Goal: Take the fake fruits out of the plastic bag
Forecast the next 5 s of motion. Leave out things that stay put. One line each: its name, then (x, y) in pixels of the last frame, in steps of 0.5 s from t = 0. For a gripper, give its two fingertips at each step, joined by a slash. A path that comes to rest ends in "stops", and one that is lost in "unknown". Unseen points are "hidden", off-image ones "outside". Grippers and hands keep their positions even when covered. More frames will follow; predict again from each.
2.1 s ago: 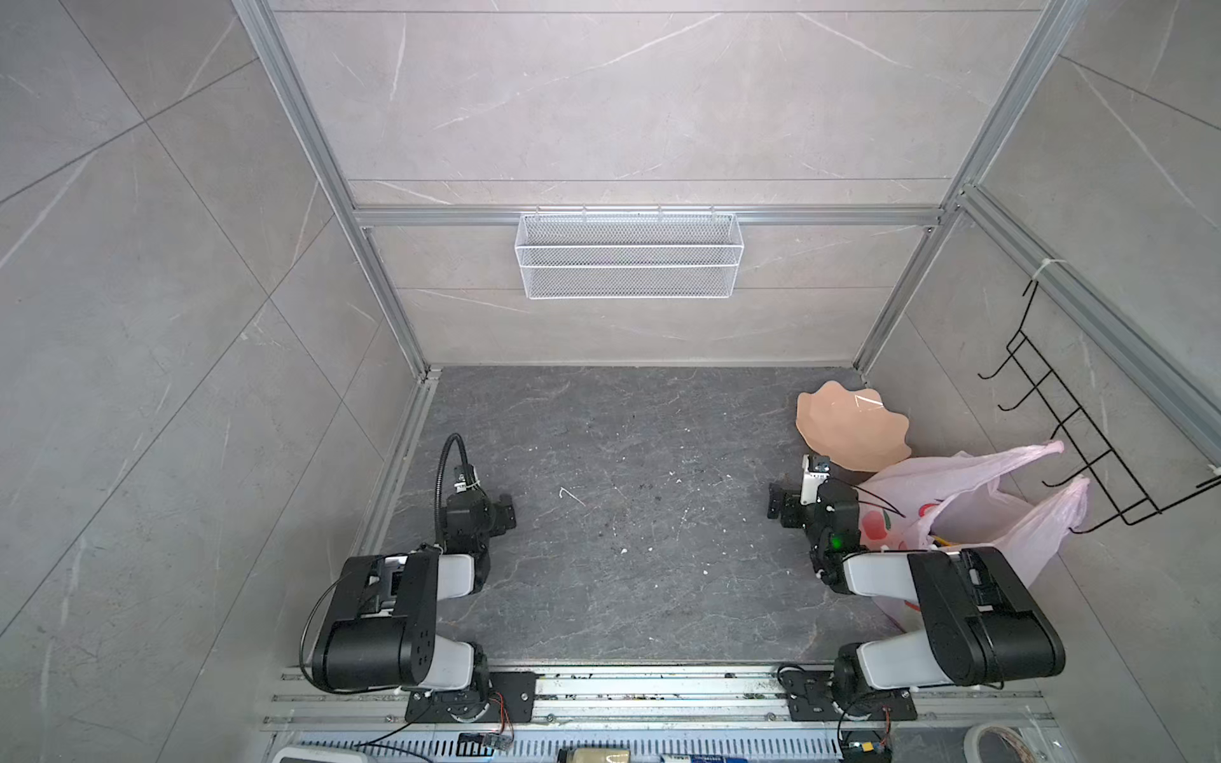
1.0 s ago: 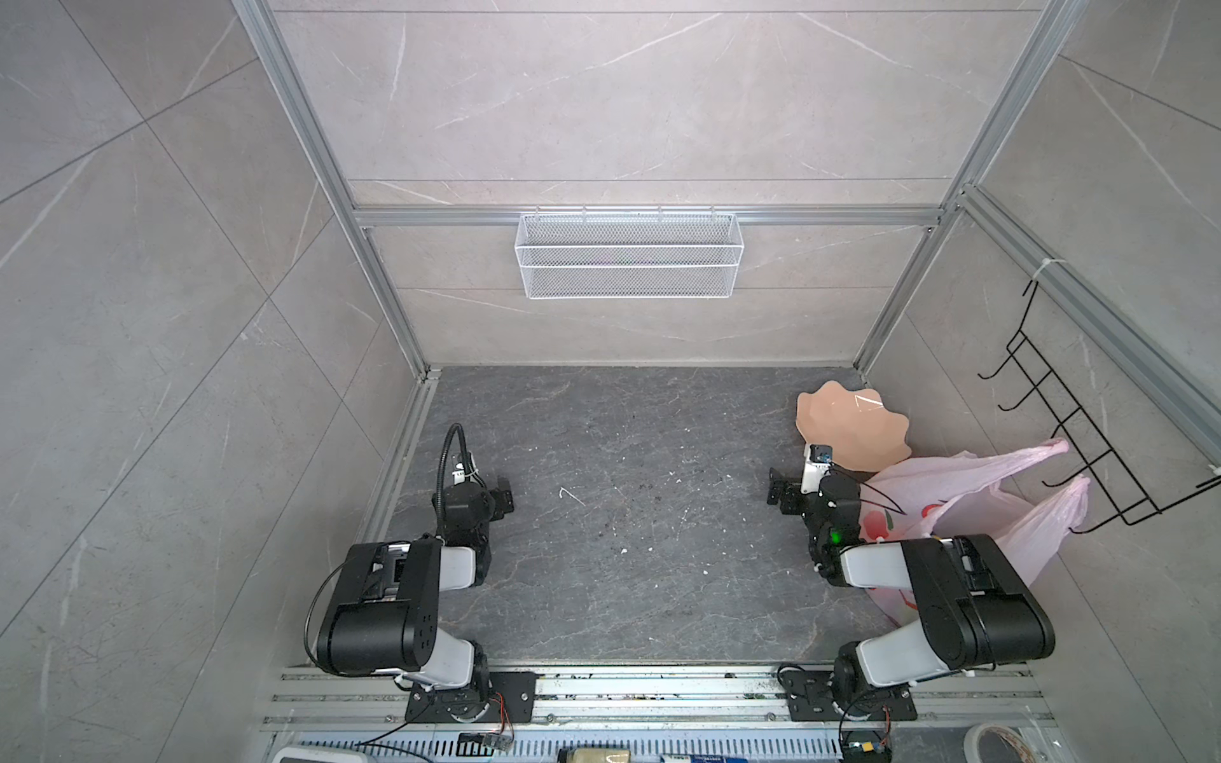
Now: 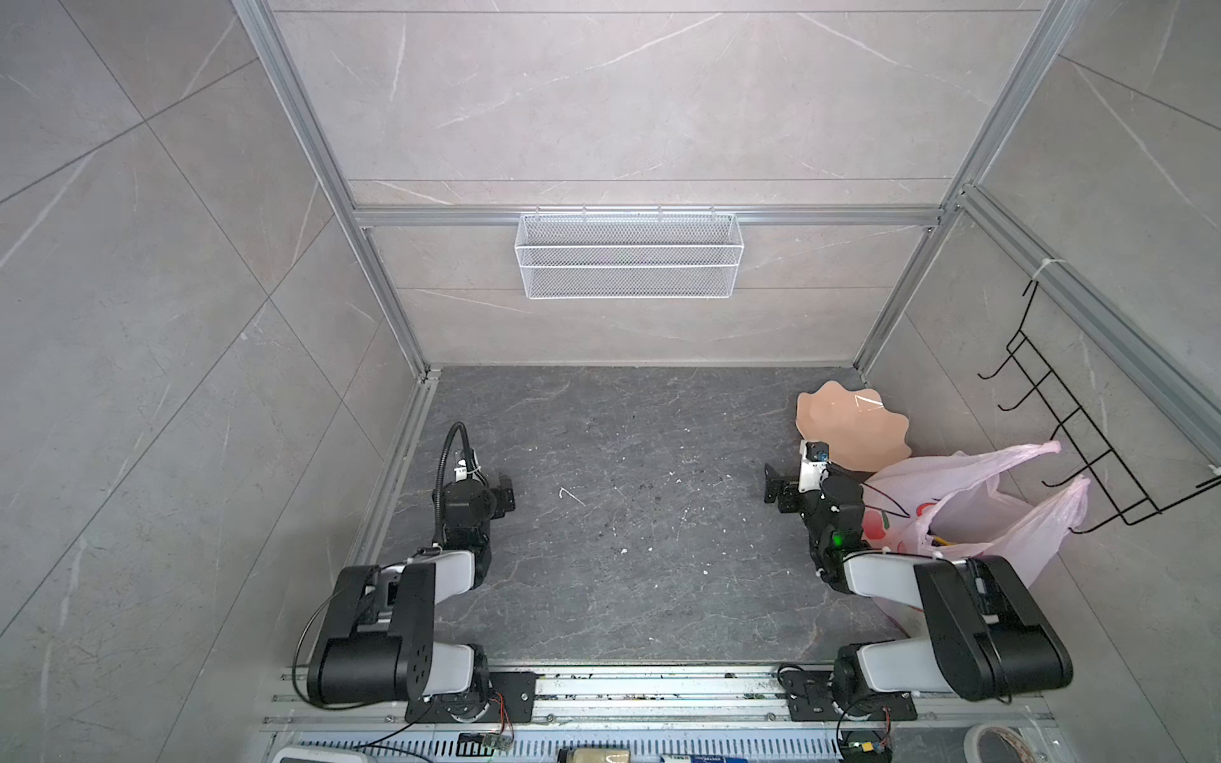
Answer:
pink plastic bag with fruit print: (948, 542) (948, 542) (948, 542) (948, 542) (948, 542) (947, 541) (942, 538) (941, 536) (934, 531) (932, 534) (917, 533)
left gripper: (496, 479)/(509, 483) (480, 442)/(500, 433) (489, 451)/(507, 441) (511, 471)/(527, 464) (515, 473)/(530, 465) (520, 473)/(535, 468) (525, 475)/(539, 470) (530, 477)/(543, 475) (537, 479)/(550, 486) stops
right gripper: (767, 469)/(782, 467) (794, 431)/(803, 407) (864, 443)/(875, 416) (942, 473)/(960, 454) (977, 473)/(988, 456) (975, 457)/(990, 443) (965, 441)/(992, 420) (958, 438)/(984, 417) (928, 425)/(953, 402) (896, 418)/(915, 395) (860, 430)/(876, 407)

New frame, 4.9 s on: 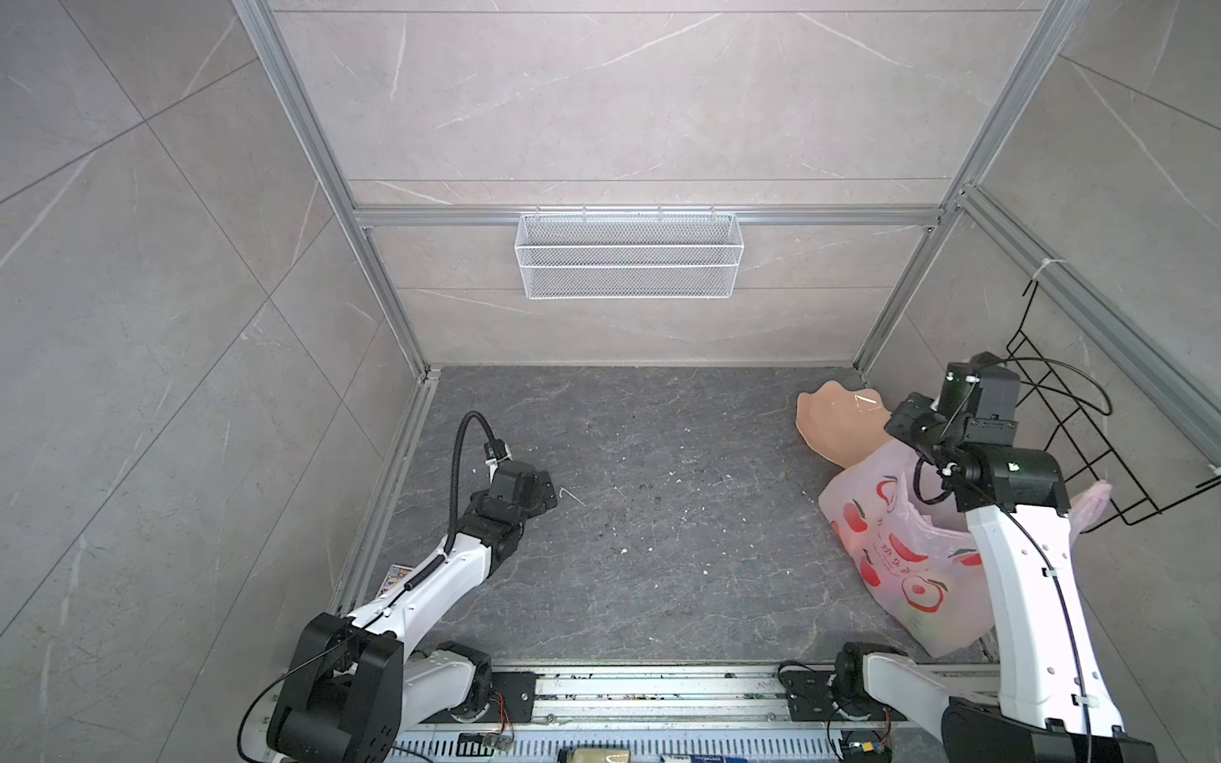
pink plastic bag with fruit print: (929, 536) (868, 523) (698, 500) (684, 496) (670, 493) (660, 490) (660, 490) (662, 490) (662, 490) (659, 484) (654, 477)
left gripper: (540, 481)/(553, 490) (532, 477)/(546, 485) (511, 473)/(527, 483) (536, 467)/(550, 460) (561, 462)/(572, 438) (610, 464)/(610, 431) (612, 462)/(625, 431) (611, 462)/(628, 425) (609, 460)/(622, 427) (590, 442)/(595, 417) (567, 420)/(565, 404)
right gripper: (887, 427)/(904, 404) (752, 439)/(761, 420) (574, 460)/(586, 450) (629, 475)/(637, 455) (684, 491)/(687, 460) (717, 502)/(717, 462) (706, 484)/(708, 450) (669, 446)/(678, 422) (642, 423)/(655, 408) (666, 421)/(677, 407) (702, 423)/(710, 408)

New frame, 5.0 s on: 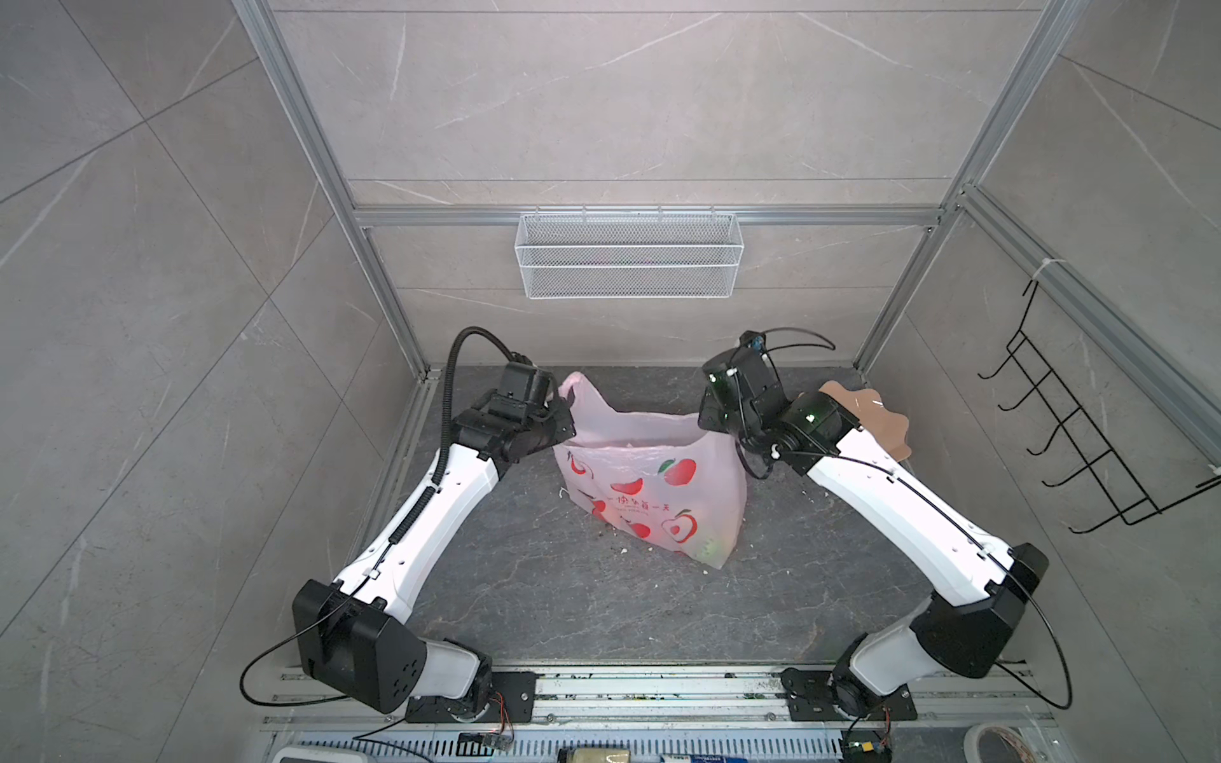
pink plastic bag with fruit print: (654, 477) (610, 406) (605, 454) (610, 454) (607, 459) stops
left gripper: (567, 420)/(565, 404) (536, 391)/(532, 378) (534, 488)/(527, 469) (534, 488)/(528, 473) (542, 490)/(535, 470) (571, 498)/(567, 474) (577, 497)/(574, 471) (601, 491)/(602, 466) (607, 486)/(609, 462) (588, 482)/(590, 460) (571, 481)/(571, 460)
right gripper: (702, 423)/(710, 408) (662, 347)/(670, 334) (681, 464)/(685, 444) (691, 488)/(694, 469) (680, 484)/(680, 463) (673, 480)/(673, 457) (665, 479)/(666, 455) (663, 480)/(666, 455) (666, 484)/(669, 459) (668, 490)/(671, 465) (677, 487)/(680, 464)

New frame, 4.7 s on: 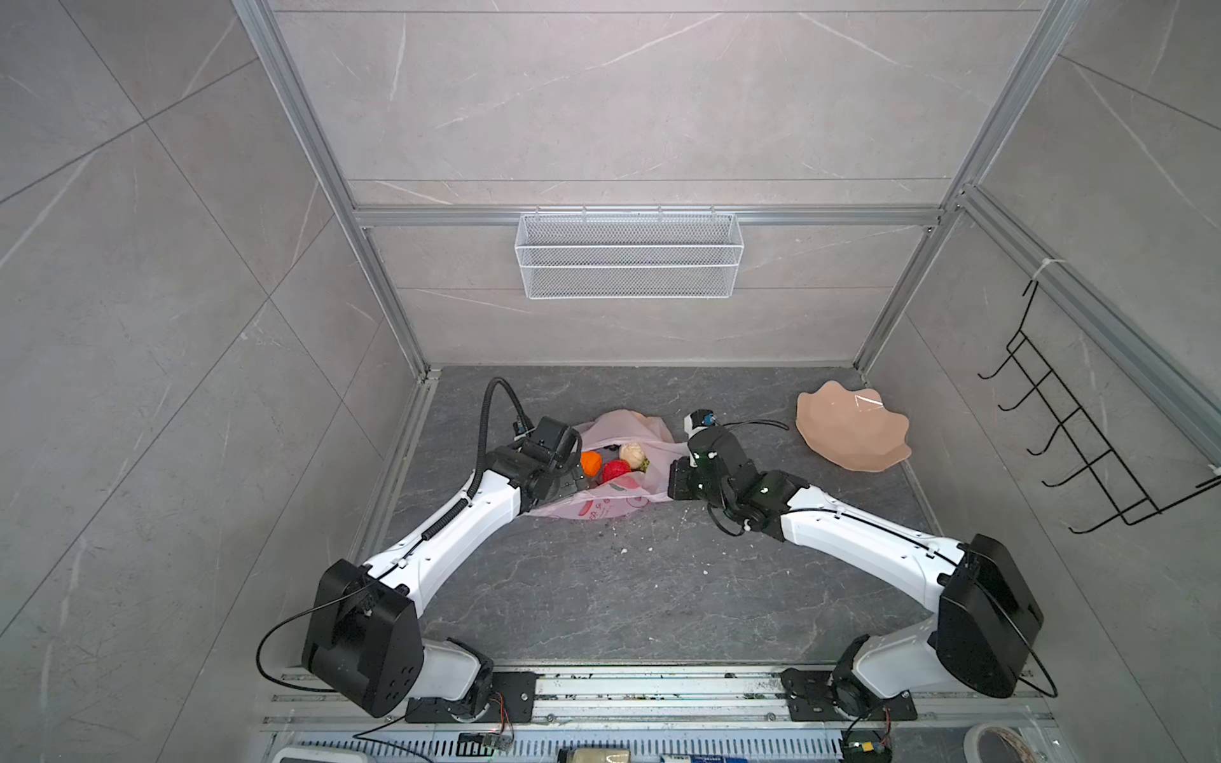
left gripper: (580, 481)/(582, 460) (563, 481)/(561, 461) (545, 481)/(540, 463) (534, 480)/(527, 463) (541, 480)/(534, 463) (548, 479)/(541, 462) (549, 484)/(542, 465) (549, 488)/(542, 469) (543, 483)/(537, 466) (553, 483)/(547, 465) (564, 483)/(559, 466)
right gripper: (670, 492)/(672, 467) (684, 482)/(688, 461) (699, 473)/(704, 455) (702, 466)/(706, 449) (670, 467)/(670, 445) (639, 469)/(634, 441) (632, 458)/(621, 427) (630, 456)/(615, 430) (674, 421)/(677, 408) (679, 406)/(686, 395) (673, 404)/(678, 390)

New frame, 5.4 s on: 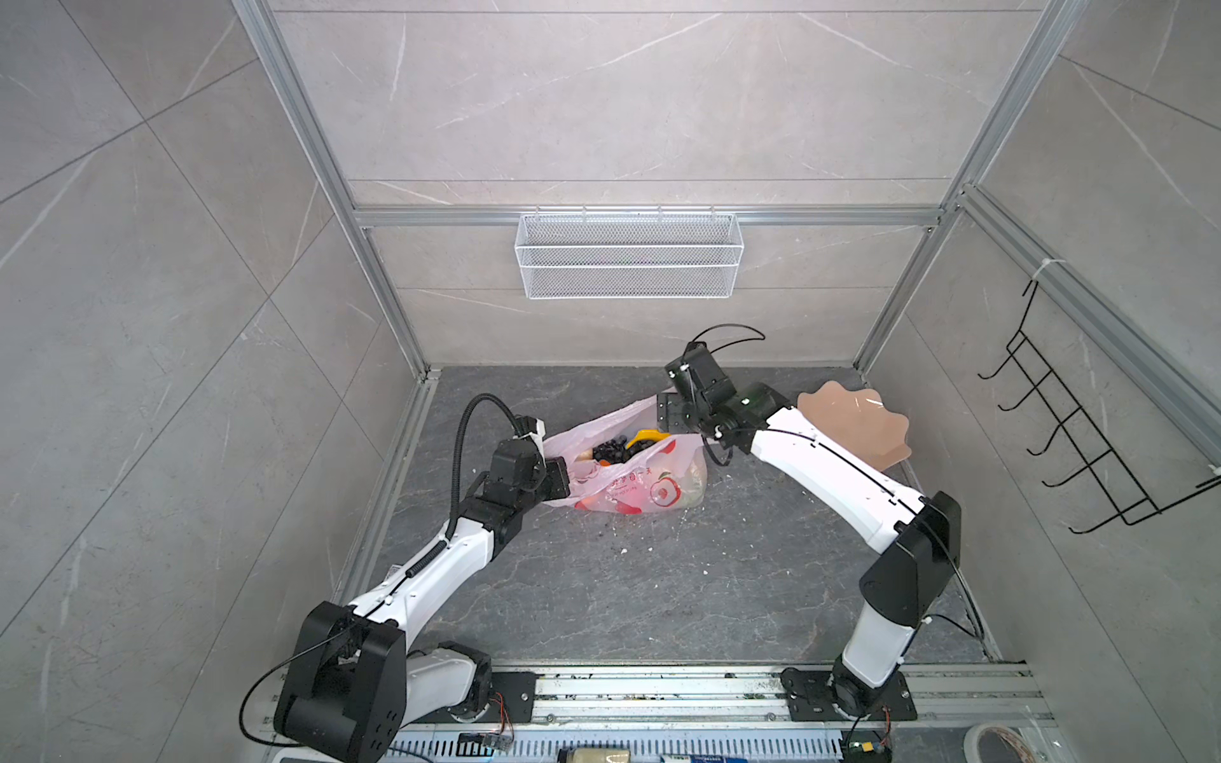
yellow fake banana: (647, 439) (639, 443) (671, 452) (671, 449) (664, 445) (662, 446) (666, 454) hidden hidden hidden (672, 460)
left gripper: (568, 485)/(563, 467) (574, 486)/(568, 469) (555, 486)/(548, 469) (544, 485)/(536, 468) (541, 481)/(533, 465) (567, 471)/(558, 454) (582, 473)/(574, 456) (548, 492)/(541, 476) (562, 479)/(554, 464) (573, 467)/(564, 451) (560, 482)/(553, 467)
right gripper: (662, 425)/(660, 397) (649, 437)/(637, 414) (700, 472)/(698, 441) (713, 473)/(715, 450) (714, 471)/(720, 457) (709, 490)/(713, 472) (715, 498)/(719, 479) (722, 488)/(726, 475) (717, 497)/(721, 482) (717, 503)/(721, 486) (720, 490)/(725, 475)

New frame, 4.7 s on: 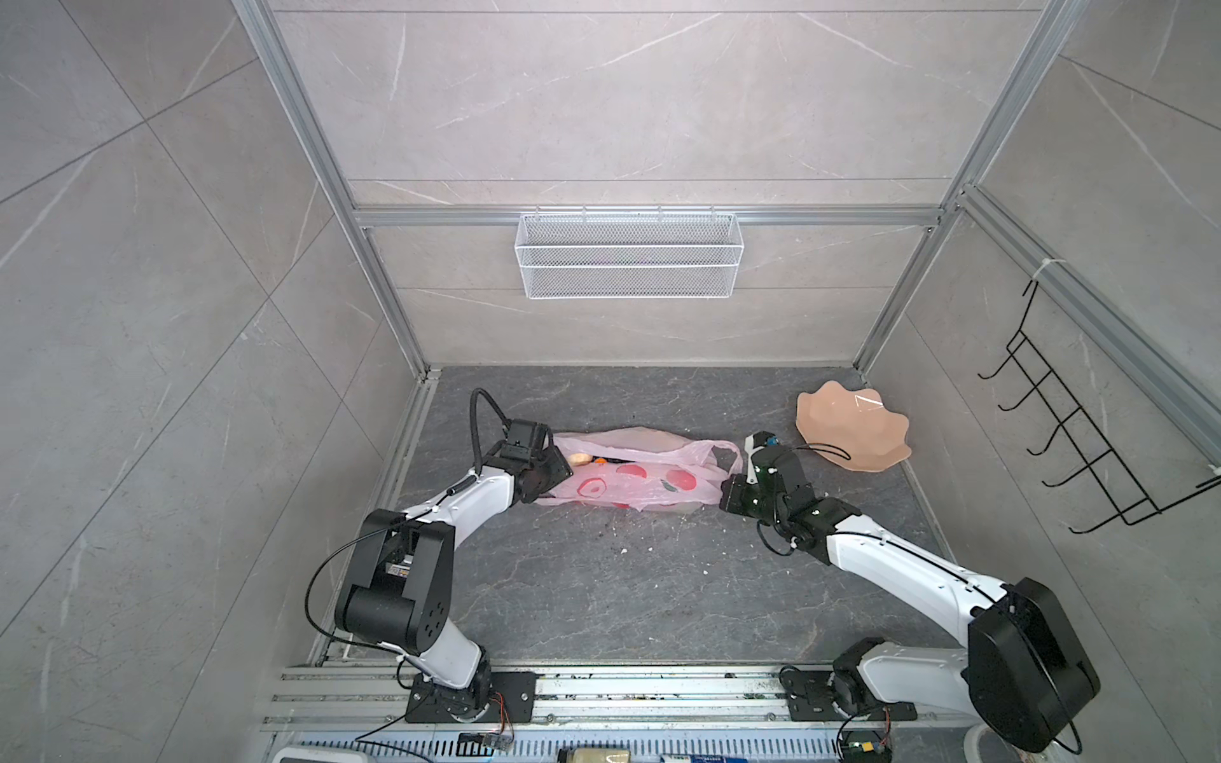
pink plastic bag with fruit print: (635, 471) (628, 471) (621, 468) (620, 467) (623, 463) (624, 462) (623, 467) (619, 471) (615, 473) (611, 475) (621, 470)
yellow fake banana: hidden (672, 460) (662, 450) (647, 443) (637, 438) (641, 439) (644, 441) (649, 446) (659, 454) (669, 463) hidden
left gripper: (570, 473)/(563, 458) (553, 488)/(546, 473) (553, 494)/(547, 476) (552, 496)/(546, 477) (554, 495)/(548, 476) (555, 496)/(549, 477) (564, 501)/(560, 482) (561, 501)/(556, 483) (545, 498)/(539, 481) (530, 494)/(522, 479) (558, 496)/(552, 477)
right gripper: (719, 502)/(723, 485) (721, 483)/(727, 469) (699, 480)/(700, 457) (672, 460)/(666, 435) (674, 423)/(673, 405) (674, 413)/(678, 398) (661, 429)/(657, 406) (666, 443)/(660, 420) (681, 454)/(682, 436) (697, 465)/(704, 453) (696, 455)/(706, 443)

